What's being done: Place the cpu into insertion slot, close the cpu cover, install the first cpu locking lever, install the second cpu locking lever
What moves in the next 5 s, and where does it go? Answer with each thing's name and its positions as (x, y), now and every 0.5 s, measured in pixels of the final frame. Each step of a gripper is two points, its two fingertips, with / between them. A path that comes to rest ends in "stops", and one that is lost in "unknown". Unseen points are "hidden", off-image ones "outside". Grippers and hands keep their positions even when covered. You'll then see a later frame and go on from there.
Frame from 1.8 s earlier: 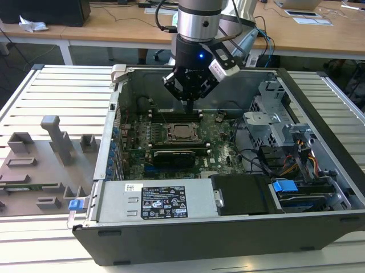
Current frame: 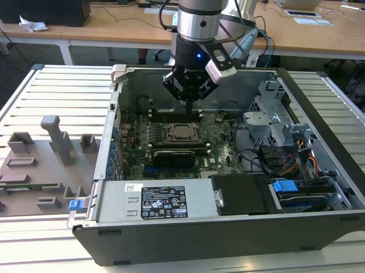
gripper: (188, 113)/(188, 113) (188, 113)/(187, 113) (187, 111)/(187, 111) (186, 110)/(186, 110) (181, 110)/(181, 110) (178, 110)/(178, 110) (175, 110)/(174, 110) (171, 110)/(170, 110) (168, 110)/(168, 110) (166, 110)/(166, 110) (164, 110)/(164, 110)

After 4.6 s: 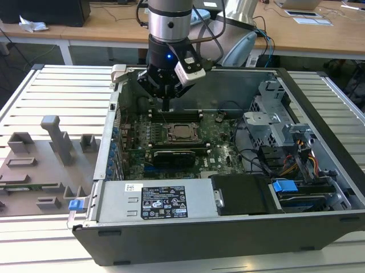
gripper: (166, 110)/(165, 110) (164, 110)/(164, 110) (164, 107)/(164, 107) (163, 105)/(163, 105) (159, 103)/(159, 103) (157, 103)/(156, 103) (155, 103)/(154, 103) (153, 103)/(153, 103) (152, 106)/(152, 106) (155, 107)/(155, 107) (159, 108)/(159, 108)

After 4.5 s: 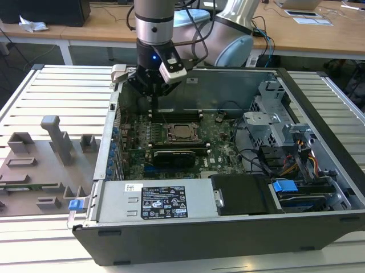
first metal CPU locking lever: (164, 116) (165, 115) (168, 115) (174, 117) (179, 118) stops
gripper: (155, 107)/(155, 107) (159, 108)/(159, 108) (164, 108)/(164, 108) (167, 108)/(167, 108) (168, 109)/(167, 109) (168, 110)/(167, 110) (167, 112)/(167, 112) (167, 111)/(167, 111) (168, 111)/(168, 111) (168, 113)/(168, 113) (168, 115)/(168, 115)

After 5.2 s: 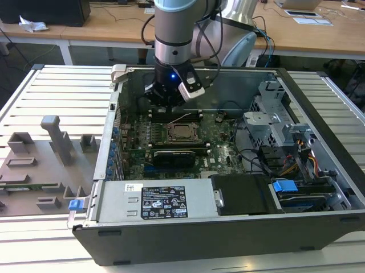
gripper: (168, 116)/(168, 116) (168, 118)/(168, 118) (172, 118)/(172, 118) (176, 118)/(176, 118) (179, 119)/(178, 119) (181, 119)/(181, 119) (183, 120)/(183, 120) (183, 121)/(183, 121) (183, 123)/(183, 123) stops

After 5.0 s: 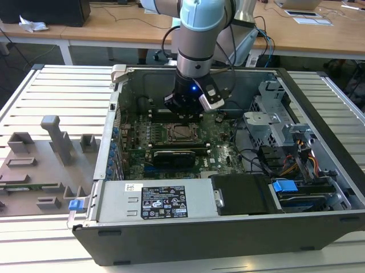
gripper: (185, 124)/(185, 124) (186, 123)/(186, 123) (186, 123)/(186, 123) (186, 123)/(186, 123) (187, 125)/(186, 125) (187, 128)/(187, 128) (187, 129)/(187, 129) (188, 125)/(188, 125) (188, 121)/(188, 121) (189, 118)/(189, 118) (189, 117)/(189, 117)

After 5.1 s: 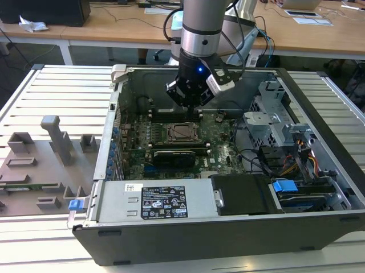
gripper: (189, 117)/(189, 117) (189, 117)/(189, 117) (189, 117)/(189, 117) (189, 120)/(189, 120) (190, 124)/(190, 124) (190, 127)/(190, 127) (190, 130)/(190, 130) (190, 134)/(190, 134) (190, 137)/(190, 137) (190, 134)/(190, 134) (186, 135)/(185, 135)

